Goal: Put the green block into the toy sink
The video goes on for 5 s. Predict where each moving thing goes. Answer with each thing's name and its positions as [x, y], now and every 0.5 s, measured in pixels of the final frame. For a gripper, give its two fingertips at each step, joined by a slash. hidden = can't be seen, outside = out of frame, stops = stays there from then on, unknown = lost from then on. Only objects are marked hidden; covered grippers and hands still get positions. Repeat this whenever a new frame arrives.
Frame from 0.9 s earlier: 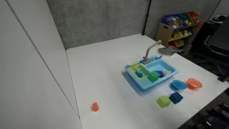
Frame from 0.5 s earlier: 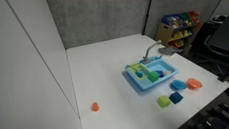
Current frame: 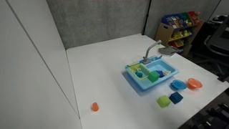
green block: [153, 76] [153, 76] [153, 76] [153, 76] [153, 76] [153, 76] [153, 76] [153, 76] [153, 76] [155, 73] [159, 64]
gripper: outside/[226, 38] [201, 39]/[191, 46] [184, 51]/[174, 56] [178, 63]/[169, 68] [177, 64]/[168, 69] [170, 67]/[162, 71] [164, 71]/[157, 76] [160, 73]/[153, 78] [157, 75]/[152, 79] [157, 71]/[153, 74] [162, 62]/[158, 64]

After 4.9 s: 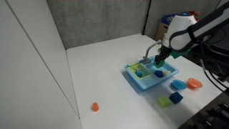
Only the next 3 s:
gripper: [162, 62]/[157, 65] [166, 61]/[161, 63] [171, 62]/[163, 65] [173, 58]/[163, 61] [181, 52]/[171, 56] [193, 43]/[182, 48] [206, 35]/[194, 40]

